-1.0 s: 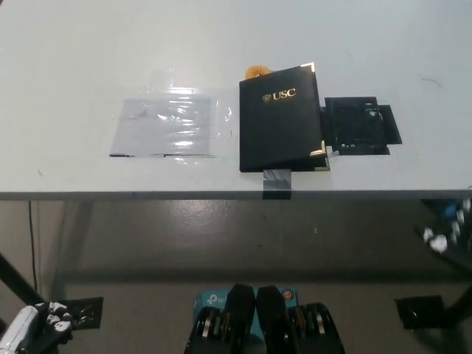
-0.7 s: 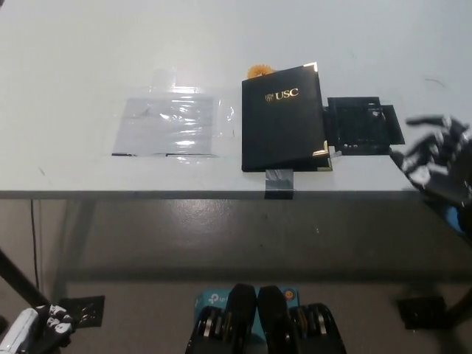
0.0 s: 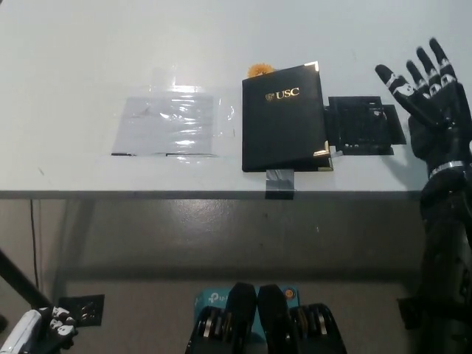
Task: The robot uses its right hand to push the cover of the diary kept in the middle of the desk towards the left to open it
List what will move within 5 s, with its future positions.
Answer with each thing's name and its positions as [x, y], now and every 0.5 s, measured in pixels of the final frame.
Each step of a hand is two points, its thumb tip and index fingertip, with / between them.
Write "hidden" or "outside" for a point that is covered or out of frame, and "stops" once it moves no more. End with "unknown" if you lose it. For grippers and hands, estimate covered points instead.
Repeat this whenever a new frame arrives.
black USC diary: [284, 119] [284, 119] [284, 119] [278, 119] [271, 118] [276, 115] [267, 114] [252, 116] [251, 116] [250, 117] [242, 127]
left robot hand: [76, 330]/[68, 314] [80, 331]/[74, 317] [83, 330]/[75, 316] [88, 333]/[81, 319] [95, 336]/[90, 322] [97, 341]/[93, 326] [102, 335]/[95, 319] [114, 330]/[108, 316] [126, 321]/[124, 307] [129, 317]/[129, 303] [125, 316]/[123, 302]
right robot hand: [378, 68]/[432, 40] [355, 111]/[383, 103] [331, 124]/[361, 115] [305, 128]/[328, 115] [294, 123]/[314, 111] [242, 88]/[267, 72] [224, 123]/[248, 107] [209, 138]/[238, 117] [178, 126]/[193, 91] [170, 128]/[191, 111] [203, 188]/[203, 152]

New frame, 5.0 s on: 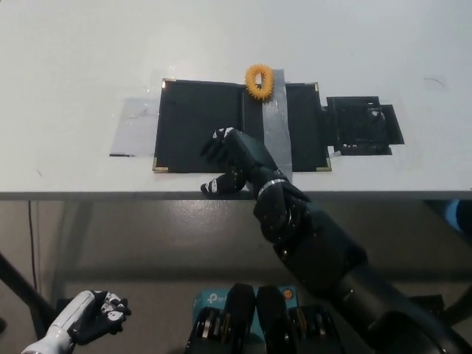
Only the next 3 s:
left robot hand: [126, 315]/[124, 302] [116, 324]/[114, 311] [113, 334]/[110, 320] [100, 336]/[95, 322] [89, 335]/[84, 322] [81, 333]/[76, 321] [74, 330]/[68, 319]
right robot hand: [202, 189]/[202, 153] [212, 181]/[215, 133] [274, 119]/[298, 49] [404, 199]/[431, 175] [453, 265]/[471, 260] [456, 287]/[471, 283] [457, 288]/[471, 285]

